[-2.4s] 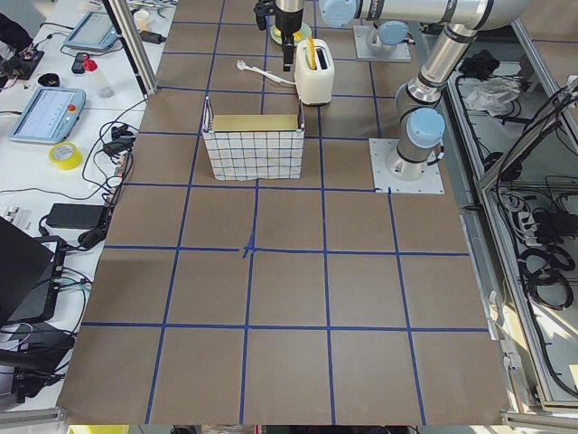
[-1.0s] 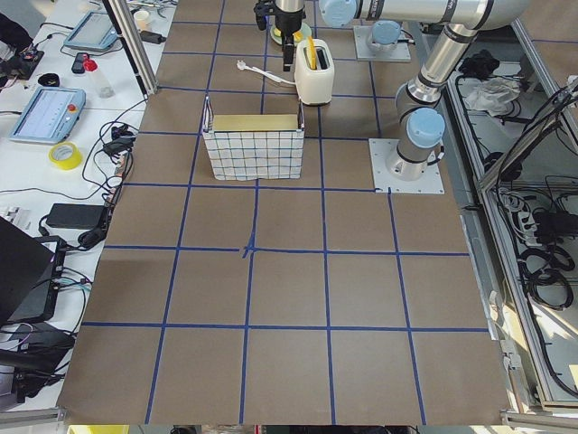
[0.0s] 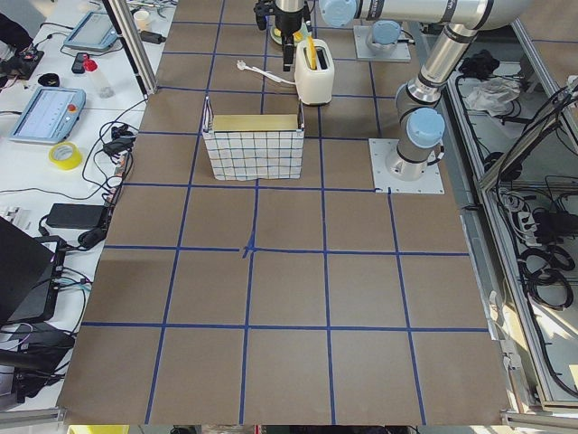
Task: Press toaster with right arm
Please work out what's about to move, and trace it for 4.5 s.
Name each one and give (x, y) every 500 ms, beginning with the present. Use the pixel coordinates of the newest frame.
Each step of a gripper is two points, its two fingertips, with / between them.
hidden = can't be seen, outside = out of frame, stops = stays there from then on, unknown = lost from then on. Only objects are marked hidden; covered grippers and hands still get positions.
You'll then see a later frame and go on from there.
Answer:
right gripper: (311, 32)/(309, 32) (311, 36)/(309, 36) (311, 41)/(309, 41) (310, 45)/(308, 45) (309, 44)/(307, 44) (308, 40)/(306, 40) outside outside outside outside

